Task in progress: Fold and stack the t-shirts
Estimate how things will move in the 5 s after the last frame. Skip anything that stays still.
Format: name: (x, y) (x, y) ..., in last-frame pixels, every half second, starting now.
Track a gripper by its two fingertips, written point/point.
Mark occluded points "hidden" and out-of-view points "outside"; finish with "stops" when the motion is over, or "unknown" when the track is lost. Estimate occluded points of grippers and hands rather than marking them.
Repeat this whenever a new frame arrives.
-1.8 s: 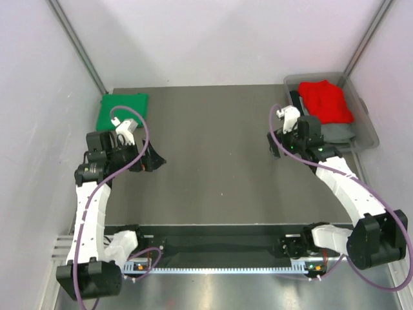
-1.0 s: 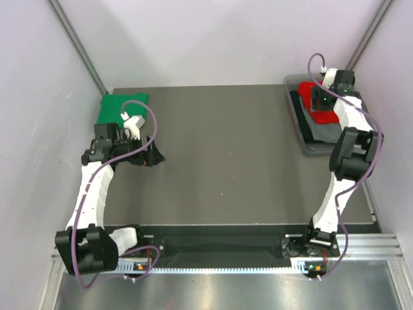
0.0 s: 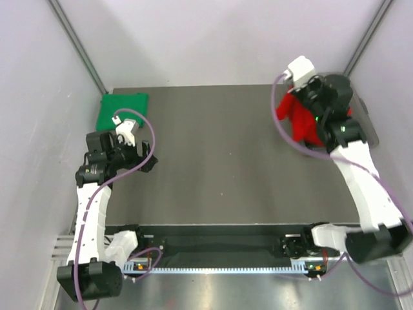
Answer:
red t-shirt: (312, 119) (256, 155) (233, 170) (233, 169) (233, 169) (234, 163) (238, 167) (240, 170) (232, 148) (222, 134) (219, 155)
robot's left gripper: (139, 155)/(157, 160) (137, 157)/(154, 161) (140, 159)/(154, 163) (139, 161)/(152, 165) (139, 162)/(152, 165) (165, 157)/(174, 163) (192, 172)/(198, 178) (198, 181)/(198, 181) (171, 125)/(171, 125) (166, 173)/(168, 176) (170, 145)/(176, 153)
robot's right gripper: (305, 83)/(305, 83) (270, 102)/(278, 94) (243, 147)/(247, 137) (226, 166)/(227, 156) (230, 159)/(230, 159) (250, 101)/(250, 101) (280, 114)/(280, 114) (284, 117)/(284, 117) (287, 106)/(287, 106) (286, 126)/(286, 126) (280, 147)/(280, 147)

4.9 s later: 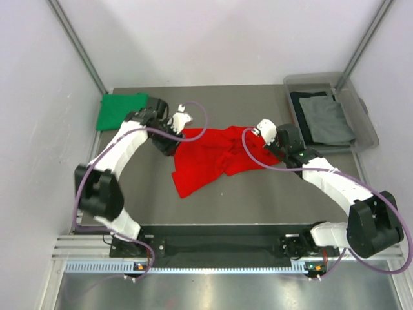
red t-shirt: (219, 155) (219, 155) (220, 155) (219, 157) (218, 160) (217, 162) stops
robot's left gripper: (167, 148)/(174, 155) (174, 163)/(180, 169) (176, 179)/(176, 179) (191, 190)/(191, 190) (185, 185)/(187, 191) (187, 132)/(193, 139) (178, 129)/(185, 131) (176, 130)/(184, 132) (173, 130)/(178, 132) (177, 136)/(177, 136) (162, 143)/(162, 143)
robot's right gripper: (280, 147)/(280, 147) (280, 146)/(280, 146) (279, 146)/(279, 146) (281, 147)/(281, 147) (282, 146)/(282, 146) (283, 146)/(283, 146) (284, 147)/(284, 147) (283, 148)/(283, 148) (283, 148)/(283, 148) (284, 148)/(284, 148) (285, 149)/(289, 145)

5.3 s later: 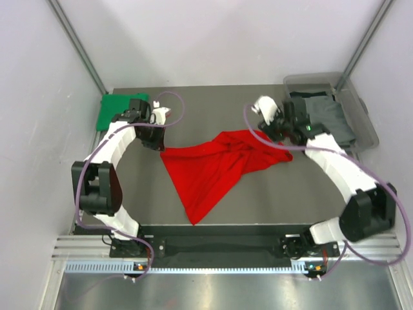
red t-shirt: (218, 167) (219, 169) (219, 169) (219, 169) (221, 160) (228, 144) (240, 130) (248, 147) (232, 180) (229, 172) (227, 162)
robot's left gripper: (164, 151)/(164, 151) (168, 170)/(168, 170) (168, 170)/(168, 170) (168, 170)/(168, 170) (168, 160)/(168, 160) (156, 118)/(156, 118) (132, 98)/(132, 98) (94, 108)/(94, 108) (108, 104)/(108, 104) (147, 135)/(147, 135) (150, 116)/(150, 116)
robot's right gripper: (269, 134)/(275, 126) (234, 129)/(239, 122) (220, 136)/(224, 128) (226, 135)/(229, 130) (241, 122)/(241, 122) (287, 79)/(287, 79) (333, 84)/(333, 84) (408, 105)/(408, 105) (360, 100)/(360, 100) (291, 106)/(291, 106) (277, 91)/(277, 91)

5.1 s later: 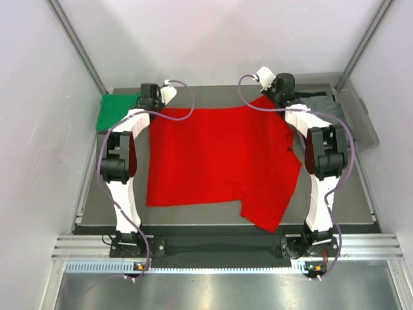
red t-shirt: (226, 159) (223, 153) (222, 151) (222, 153) (223, 158) (223, 162) stops
robot's left gripper: (151, 109)/(151, 109) (158, 98)/(158, 98) (154, 103)/(154, 103) (151, 107)/(151, 107) (148, 111)/(148, 111) (149, 124)/(149, 124) (149, 127)/(149, 127) (150, 132)/(150, 132) (149, 137)/(151, 139) (137, 129)/(155, 139) (148, 131)/(160, 137)
robot's right gripper: (276, 91)/(276, 91) (274, 90)/(274, 90) (276, 96)/(276, 96) (279, 98)/(279, 98) (282, 107)/(282, 107) (283, 122)/(283, 122) (284, 131)/(284, 131) (283, 139)/(283, 139) (282, 143)/(283, 142) (283, 147)/(289, 140) (272, 135)/(277, 130)

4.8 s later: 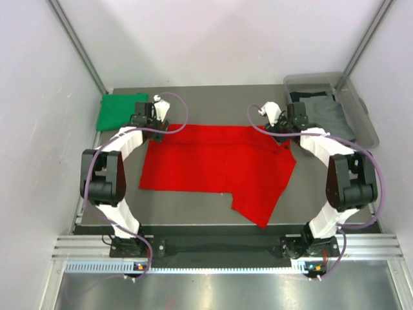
robot's left gripper: (146, 129)/(160, 136) (150, 134)/(159, 139) (150, 137)/(159, 142) (150, 138)/(159, 143) (150, 139)/(159, 144) (149, 139)/(158, 144) (148, 136)/(157, 141) (151, 123)/(160, 127) (152, 125)/(160, 129) (144, 126)/(152, 129) (148, 126)/(151, 127)
robot's right gripper: (274, 137)/(279, 132) (270, 133)/(274, 128) (268, 138)/(272, 133) (268, 138)/(272, 133) (270, 135)/(270, 135) (262, 142)/(262, 142) (266, 144)/(267, 142) (270, 133)/(271, 132) (281, 128)/(282, 127) (284, 127)/(285, 126) (283, 124)/(284, 123)

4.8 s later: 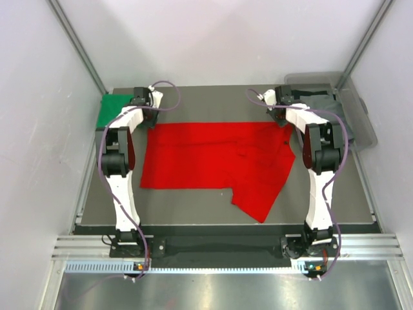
red t-shirt: (223, 162) (222, 161) (220, 157) (219, 155) stops
robot's left gripper: (145, 125)/(152, 128) (151, 127)/(151, 127) (150, 124)/(150, 124) (147, 122)/(151, 123) (150, 127)/(161, 131) (139, 152)/(148, 155) (136, 157)/(145, 160) (134, 157)/(143, 161) (138, 170)/(150, 174) (138, 176)/(147, 179) (142, 180)/(143, 180)
robot's right gripper: (283, 124)/(284, 123) (283, 124)/(284, 123) (280, 120)/(281, 119) (279, 119)/(282, 117) (274, 132)/(279, 126) (269, 190)/(269, 182) (265, 210)/(263, 202) (260, 214)/(257, 208) (261, 200)/(261, 200) (263, 196)/(263, 196) (263, 196)/(263, 196)

